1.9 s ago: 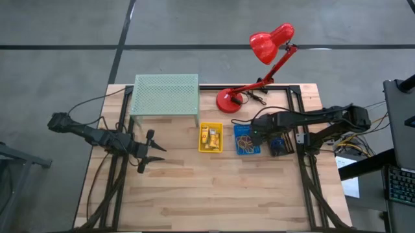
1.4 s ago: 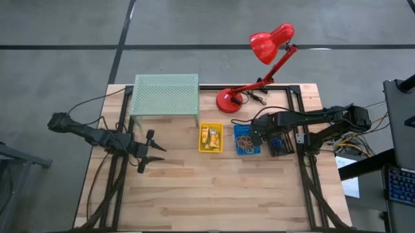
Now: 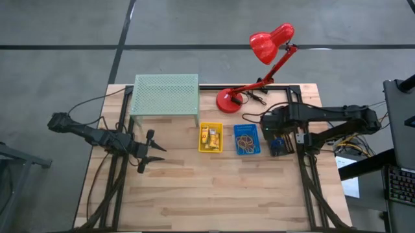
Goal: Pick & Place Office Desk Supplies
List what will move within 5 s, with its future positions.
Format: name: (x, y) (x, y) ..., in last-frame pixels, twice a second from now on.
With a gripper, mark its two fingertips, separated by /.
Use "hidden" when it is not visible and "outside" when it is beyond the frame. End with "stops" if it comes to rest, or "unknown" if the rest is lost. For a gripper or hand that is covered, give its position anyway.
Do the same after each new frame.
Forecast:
robot's right gripper: (278, 130)/(283, 129) (285, 137)/(289, 136) (284, 134)/(288, 133) (285, 131)/(289, 129) (283, 128)/(286, 127) (282, 129)/(286, 127) (283, 131)/(287, 129) (284, 131)/(286, 130) (284, 131)/(285, 130) (284, 131)/(284, 130) (282, 124)/(282, 124)

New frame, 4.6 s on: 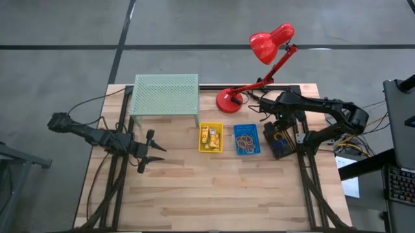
black basket with tape rolls: (279, 142) (278, 140) (277, 138) (275, 137) (274, 136) (268, 134) (246, 127) (228, 122) (215, 118) (203, 110) (192, 99)
robot's right gripper: (284, 130)/(285, 130) (281, 124)/(281, 123) (281, 124)/(281, 124) (280, 124)/(281, 124) (280, 126)/(280, 126) (276, 119)/(276, 119) (253, 113)/(253, 113) (237, 111)/(237, 111) (225, 108)/(225, 108) (214, 101)/(214, 101) (203, 91)/(203, 91)

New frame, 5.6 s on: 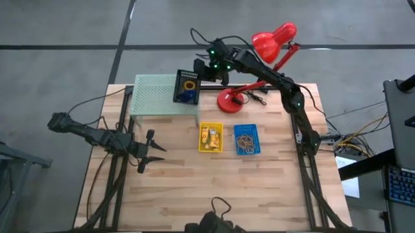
robot's right gripper: (199, 80)/(199, 80) (198, 83)/(199, 83) (198, 84)/(198, 84) (199, 84)/(199, 84) (198, 84)/(201, 85) (201, 85)/(203, 86) (205, 86)/(208, 86) (199, 99)/(202, 97) (199, 114)/(201, 112) (201, 133)/(203, 130) (220, 137)/(222, 135)

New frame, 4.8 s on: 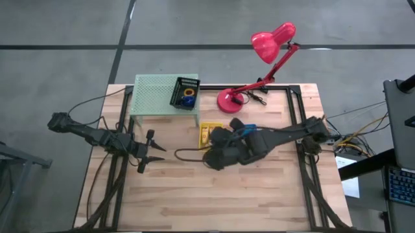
robot's right gripper: (211, 137)/(213, 134) (232, 141)/(234, 138) (247, 156)/(247, 150) (249, 157)/(250, 149) (249, 157)/(249, 149) (250, 157)/(251, 149) (247, 156)/(248, 150) (248, 159)/(248, 153) (248, 157)/(248, 154) (248, 156)/(248, 156) (241, 158)/(241, 158)

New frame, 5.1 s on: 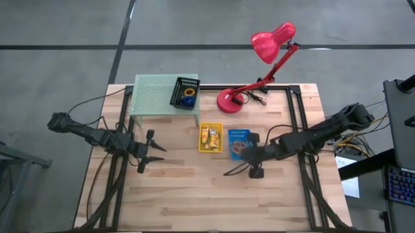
blue basket with rubber bands: (241, 144) (233, 143) (223, 147) (208, 159) (196, 164) (191, 162) (187, 160) stops
robot's right gripper: (240, 158)/(240, 158) (234, 155)/(234, 155) (224, 162)/(224, 162) (211, 175)/(211, 175) (194, 183)/(194, 183) (183, 180)/(183, 180) (181, 174)/(181, 174) (183, 173)/(183, 173) (183, 173)/(183, 173) (180, 176)/(180, 171) (176, 182)/(174, 175)

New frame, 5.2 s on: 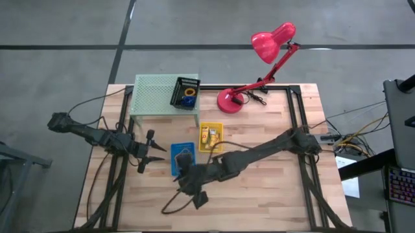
robot's left gripper: (167, 152)/(165, 159) (167, 152)/(165, 160) (167, 152)/(165, 160) (167, 152)/(165, 160) (167, 152)/(165, 160) (167, 153)/(165, 160) (167, 150)/(166, 158) (168, 149)/(166, 156) (168, 149)/(166, 156) (167, 133)/(168, 141) (178, 140)/(179, 149)
robot's right gripper: (176, 189)/(174, 181) (207, 174)/(206, 165) (247, 161)/(246, 154) (263, 154)/(261, 148) (273, 159)/(272, 154) (270, 156)/(269, 150) stops

